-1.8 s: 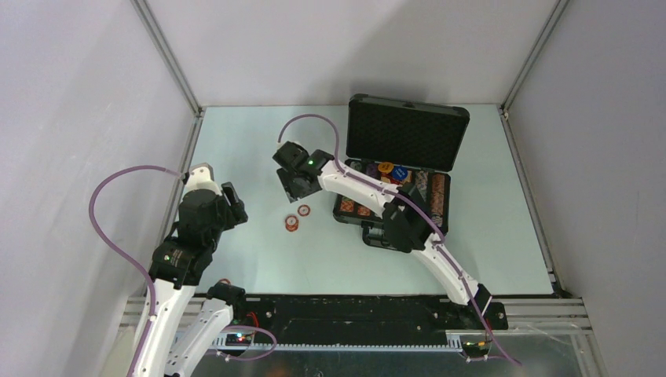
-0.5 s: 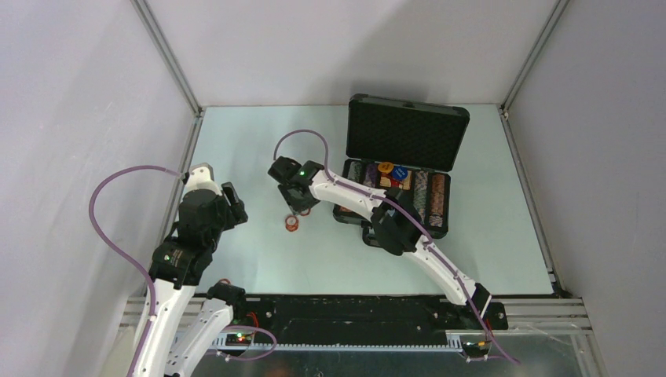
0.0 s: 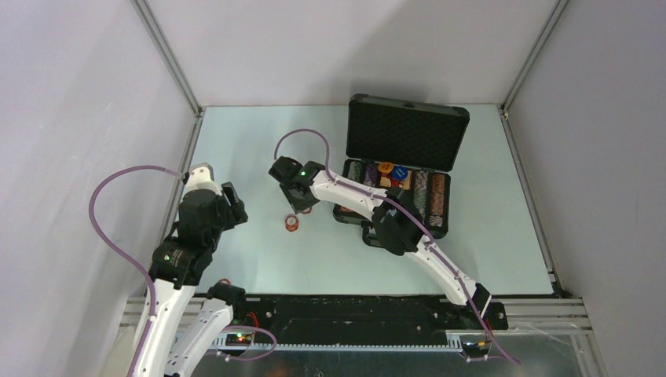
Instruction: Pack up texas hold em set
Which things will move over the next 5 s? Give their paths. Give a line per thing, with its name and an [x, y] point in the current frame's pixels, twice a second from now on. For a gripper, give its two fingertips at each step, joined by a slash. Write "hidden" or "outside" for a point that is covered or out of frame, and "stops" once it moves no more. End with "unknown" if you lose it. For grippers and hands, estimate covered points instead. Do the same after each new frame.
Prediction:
robot's right gripper: [303, 209]/[311, 205] [304, 204]/[314, 198] [316, 199]/[330, 192] [312, 201]/[326, 195] [312, 206]/[326, 199] [312, 207]/[324, 201] [314, 204]/[322, 199] [313, 203]/[321, 198] stops

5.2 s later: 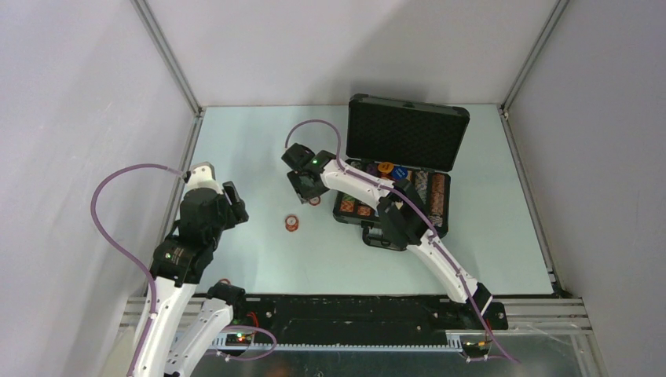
red and white poker chip: [314, 200] [314, 200] [314, 200] [315, 200] [315, 200] [315, 204] [308, 209] [296, 216] stops
robot's right gripper: [308, 200]/[320, 194] [309, 201]/[321, 195] [310, 201]/[322, 195] [312, 201]/[322, 196] [313, 202]/[321, 197] [313, 207]/[321, 202] [305, 210]/[313, 205] [295, 218]/[303, 213] [289, 220]/[297, 214] stops

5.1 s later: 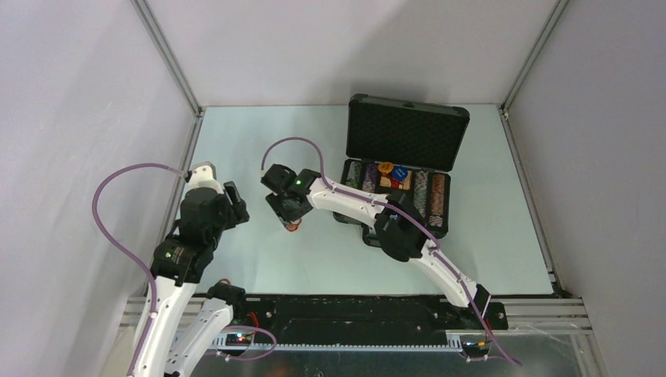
robot's left gripper: [222, 208]/[244, 202] [222, 208]/[244, 202] [222, 208]/[244, 202] [222, 208]/[244, 202] [222, 208]/[244, 202] [222, 208]/[244, 202] [222, 208]/[244, 202] [222, 208]/[244, 202] [222, 208]/[244, 202] [218, 207]/[239, 201] [196, 190]/[221, 182]
robot's right gripper: [288, 224]/[299, 216] [291, 224]/[305, 215] [303, 213]/[316, 207] [308, 216]/[320, 209] [308, 217]/[319, 211] [306, 218]/[318, 211] [304, 219]/[316, 213] [302, 219]/[314, 212] [311, 217]/[323, 211] [304, 212]/[316, 205] [249, 238]/[259, 227]

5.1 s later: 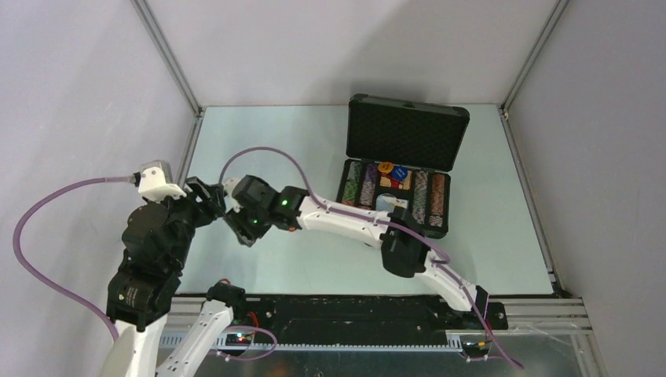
robot's left gripper: [196, 191]/[221, 184] [195, 196]/[220, 189] [190, 198]/[217, 189] [193, 228]/[219, 212] [209, 262]/[225, 234] [221, 281]/[228, 251] [213, 289]/[221, 259] [214, 290]/[221, 261] [212, 285]/[222, 256] [213, 282]/[223, 254] [219, 270]/[228, 243]
robot's right gripper: [242, 242]/[253, 231] [236, 274]/[241, 260] [243, 273]/[247, 261] [285, 211]/[294, 200] [320, 219]/[330, 210] [324, 224]/[334, 215] [323, 228]/[333, 219] [323, 230]/[333, 222] stops

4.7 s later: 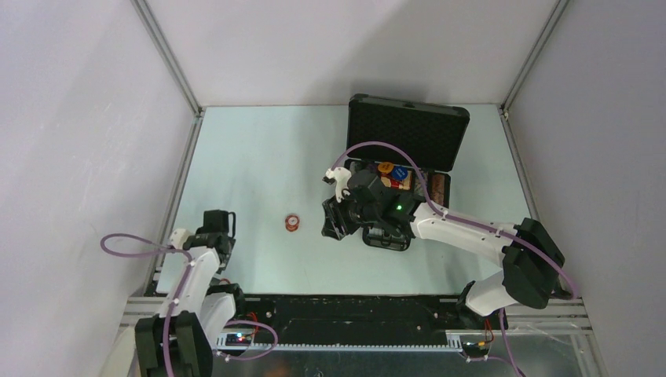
robot's left gripper: [212, 279]/[224, 252] [223, 266]/[232, 239] [223, 265]/[231, 240] [217, 272]/[224, 243] [219, 275]/[226, 246] [204, 251]/[217, 222] [198, 245]/[215, 216] [191, 238]/[210, 210] [188, 237]/[208, 209] [192, 238]/[208, 209] [212, 215]/[232, 190]
robot's right gripper: [323, 233]/[332, 224] [322, 235]/[332, 226] [322, 236]/[332, 227] [322, 237]/[331, 229] [354, 198]/[371, 191] [466, 192]/[490, 200] [462, 202]/[484, 212] [447, 182]/[475, 188] stops

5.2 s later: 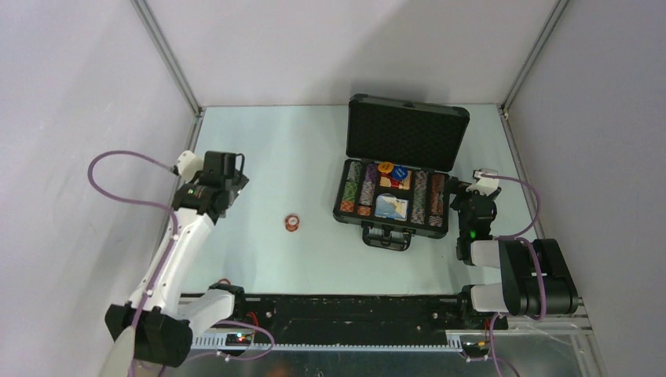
robot's left gripper: [215, 206]/[235, 182] [220, 235]/[229, 223] [223, 248]/[223, 248] [221, 264]/[221, 264] [219, 271]/[219, 271] [218, 277]/[218, 276] [218, 273]/[218, 272] [219, 272]/[219, 272] [218, 275]/[218, 275] [221, 281]/[221, 281] [221, 280]/[221, 280]

